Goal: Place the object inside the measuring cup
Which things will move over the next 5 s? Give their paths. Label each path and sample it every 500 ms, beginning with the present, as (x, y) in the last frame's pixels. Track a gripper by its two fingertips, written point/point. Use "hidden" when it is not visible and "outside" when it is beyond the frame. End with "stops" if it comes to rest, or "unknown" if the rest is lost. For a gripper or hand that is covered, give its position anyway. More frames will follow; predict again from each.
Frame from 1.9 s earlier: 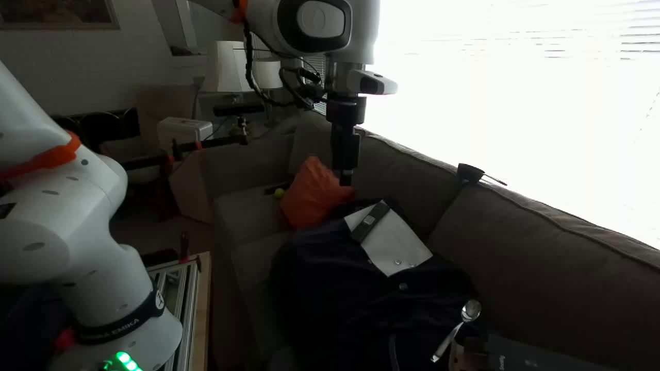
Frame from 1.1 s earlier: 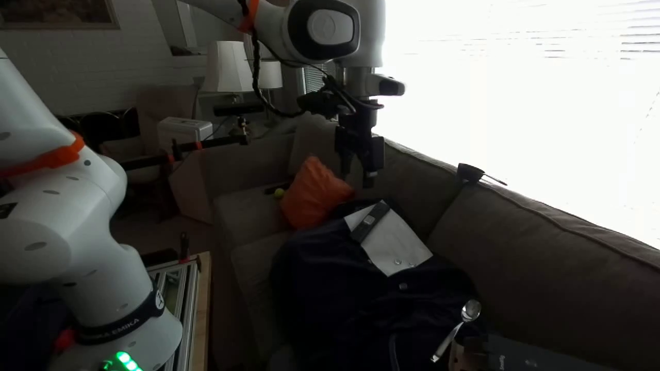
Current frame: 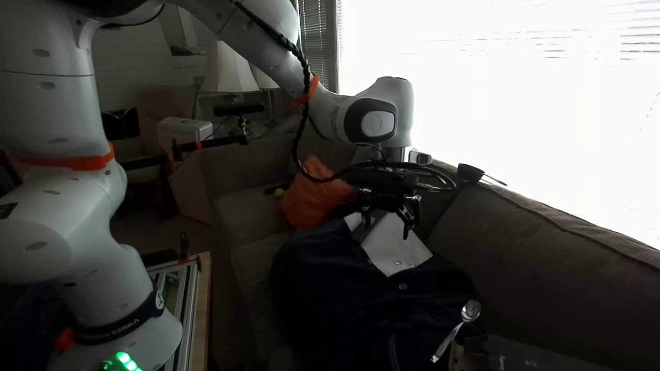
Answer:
gripper: (405, 238)/(370, 230) (418, 230)/(383, 229) (417, 244)/(385, 250) (411, 266)/(382, 275) (411, 273)/(383, 283) (411, 275)/(383, 284) (412, 281)/(384, 289) (412, 284)/(389, 291) (412, 280)/(392, 286) (412, 283)/(392, 288) (407, 286)/(397, 289)

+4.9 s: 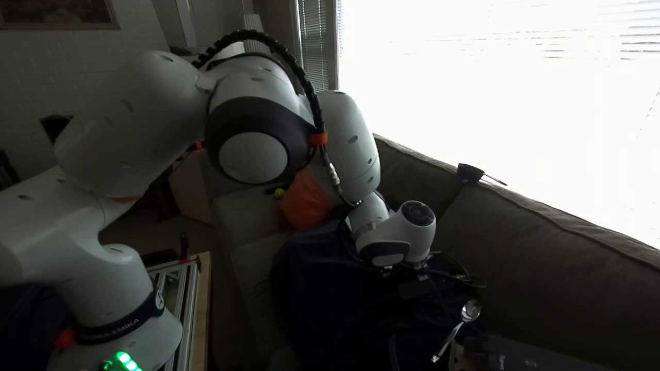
small shiny clear object: hidden hidden (410, 247) (414, 226) (426, 186) (446, 148) (462, 139) (466, 141) (466, 141) (466, 143) (462, 148)
gripper: (409, 285)/(395, 289) (406, 287)/(399, 289) (410, 265)/(402, 266) (419, 229)/(411, 228) (429, 191)/(421, 190) (453, 151)/(444, 150) (469, 141)/(460, 141) (472, 146)/(464, 146) (473, 145)/(464, 144) (473, 146)/(465, 146) (469, 152)/(461, 151)

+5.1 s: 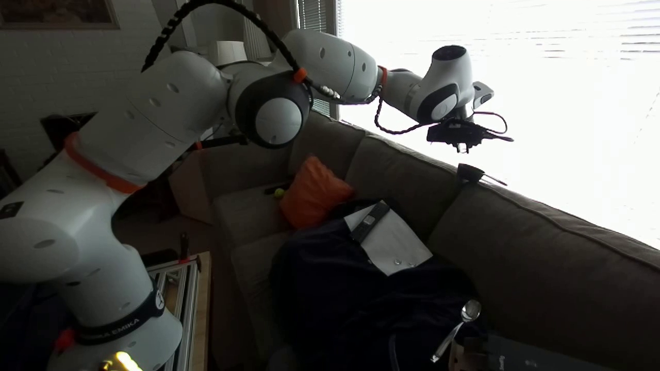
dark measuring cup: (473, 174) (473, 174) (473, 174) (473, 174) (473, 174) (473, 174) (473, 174) (473, 174) (471, 177) (462, 192) (425, 224)
gripper: (469, 152)/(461, 151) (471, 157)/(463, 156) (475, 160)/(467, 159) (474, 160)/(467, 160) (474, 161)/(467, 161) (476, 160)/(469, 159) (475, 158)/(468, 158) (477, 157)/(470, 156) (484, 156)/(465, 155) (484, 155)/(457, 154) (477, 154)/(449, 155)

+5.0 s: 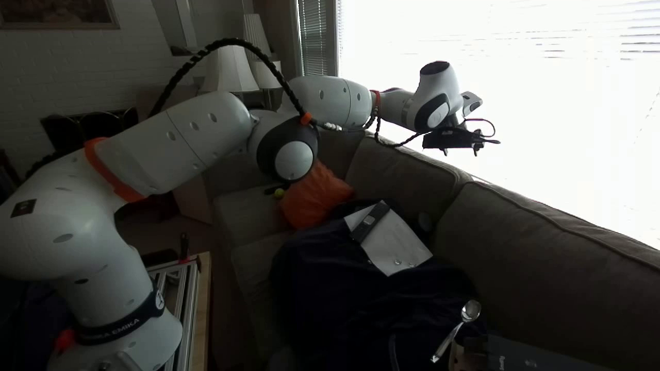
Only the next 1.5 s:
gripper: (477, 154)/(449, 155) (465, 155)/(435, 154) stops

